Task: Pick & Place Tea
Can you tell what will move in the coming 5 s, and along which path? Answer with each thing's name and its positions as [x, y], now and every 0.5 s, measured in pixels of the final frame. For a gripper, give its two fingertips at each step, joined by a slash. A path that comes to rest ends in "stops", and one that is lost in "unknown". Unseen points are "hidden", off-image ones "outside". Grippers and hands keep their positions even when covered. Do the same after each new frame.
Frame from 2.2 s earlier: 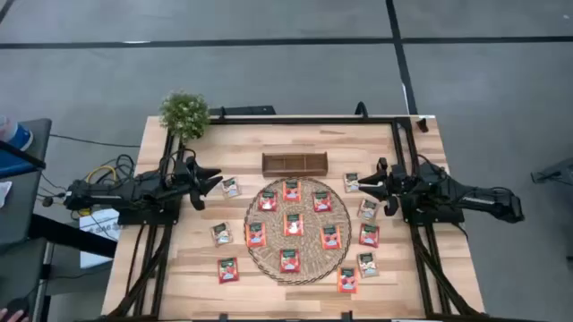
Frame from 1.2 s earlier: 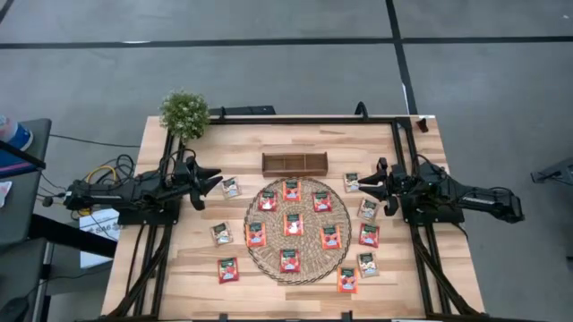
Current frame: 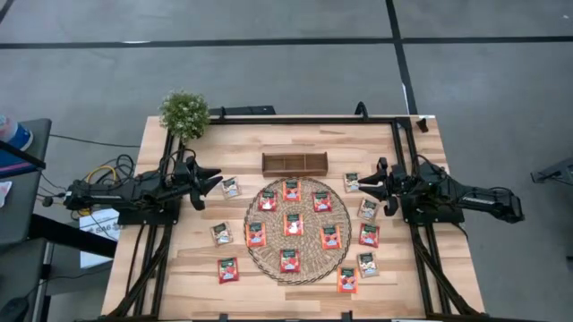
robot's right gripper: [358, 188]/[357, 182] [358, 188]/[357, 182] [363, 173]/[363, 167] [365, 159]/[366, 154] [347, 162]/[349, 156] [355, 156]/[358, 151] [361, 168]/[365, 164] [357, 173]/[359, 167] [354, 177]/[356, 162] [350, 181]/[352, 166] [353, 176]/[356, 163]

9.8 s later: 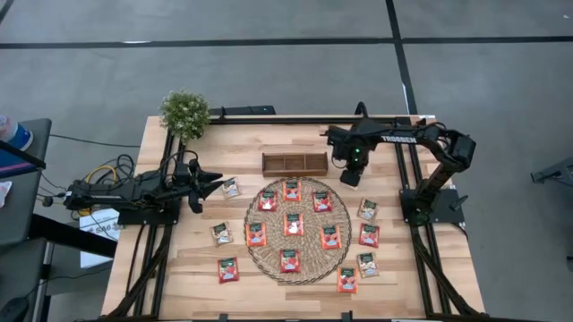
beige tea bag: [350, 180] hidden hidden hidden hidden hidden hidden hidden hidden hidden [316, 155]
robot's right gripper: [355, 172]/[355, 172] [342, 168]/[342, 168] [329, 156]/[329, 156] [320, 151]/[320, 151] stops

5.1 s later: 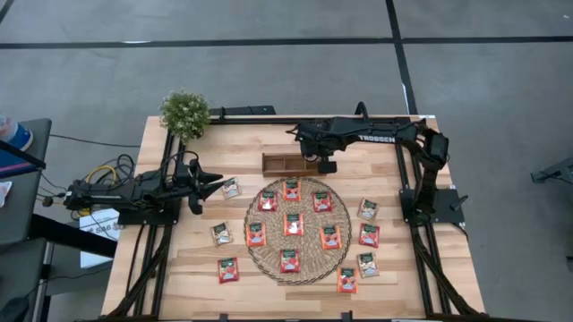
robot's right gripper: [321, 149]/[321, 149] [319, 149]/[319, 149] [319, 150]/[319, 150] [318, 152]/[318, 149] [337, 176]/[337, 172] [369, 186]/[370, 182] [371, 194]/[372, 191] [368, 195]/[369, 191] [370, 207]/[373, 196] stops

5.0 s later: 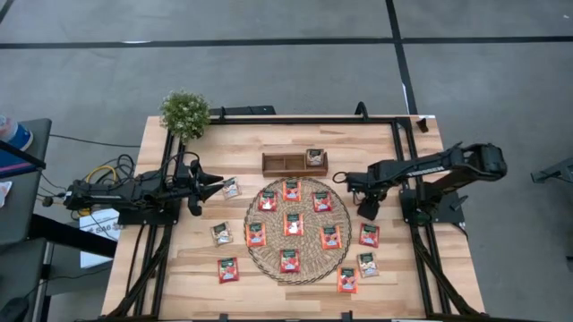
beige tea bag: hidden hidden [366, 207] hidden hidden hidden [320, 161] [317, 160] hidden hidden hidden
robot's right gripper: [369, 205]/[374, 197] [366, 205]/[369, 199] [368, 202]/[368, 202] [367, 192]/[367, 192] [352, 167]/[352, 167] [329, 155]/[329, 155] [318, 146]/[318, 146] [315, 147]/[315, 147] stops

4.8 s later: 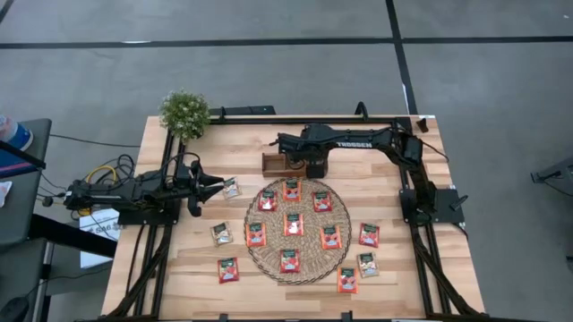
robot's right gripper: [314, 151]/[314, 151] [315, 151]/[315, 151] [315, 154]/[315, 150] [327, 157]/[327, 150] [335, 180]/[335, 173] [355, 228]/[353, 221] [366, 266]/[364, 259] [367, 260]/[366, 253] [365, 258]/[364, 251] [367, 259]/[366, 252] [366, 254]/[366, 253]

